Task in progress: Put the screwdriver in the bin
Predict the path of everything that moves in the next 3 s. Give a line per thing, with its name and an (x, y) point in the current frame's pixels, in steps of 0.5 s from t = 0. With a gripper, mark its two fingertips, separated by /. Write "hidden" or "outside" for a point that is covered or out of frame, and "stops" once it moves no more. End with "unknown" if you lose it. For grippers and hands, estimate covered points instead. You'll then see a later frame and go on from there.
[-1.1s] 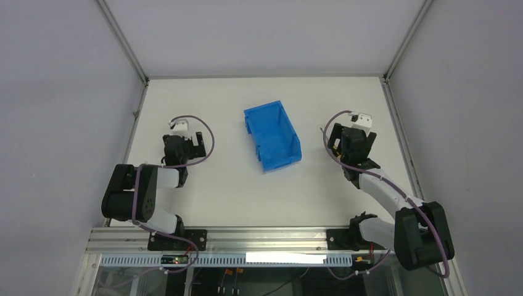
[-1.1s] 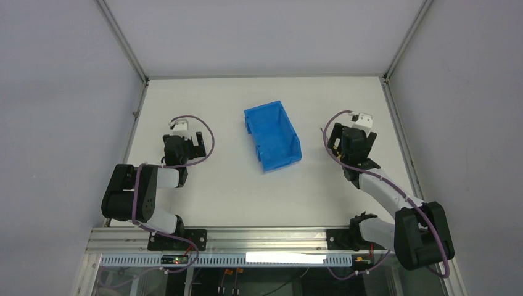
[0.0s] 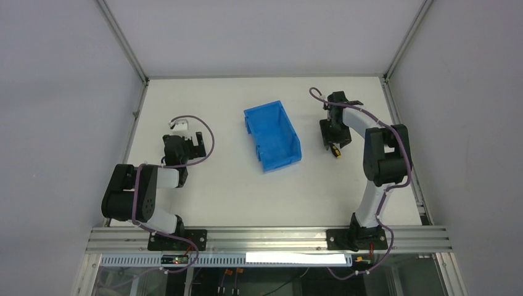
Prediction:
black and yellow screwdriver: (331, 145) (330, 146) (333, 105) (303, 116) (273, 139) (272, 144) (272, 144)
right gripper: (326, 148)/(342, 145) (328, 149)/(334, 147) (330, 109)/(337, 109) (301, 120)/(309, 119) (271, 142)/(279, 140) (269, 146)/(279, 143) (269, 136)/(288, 131)

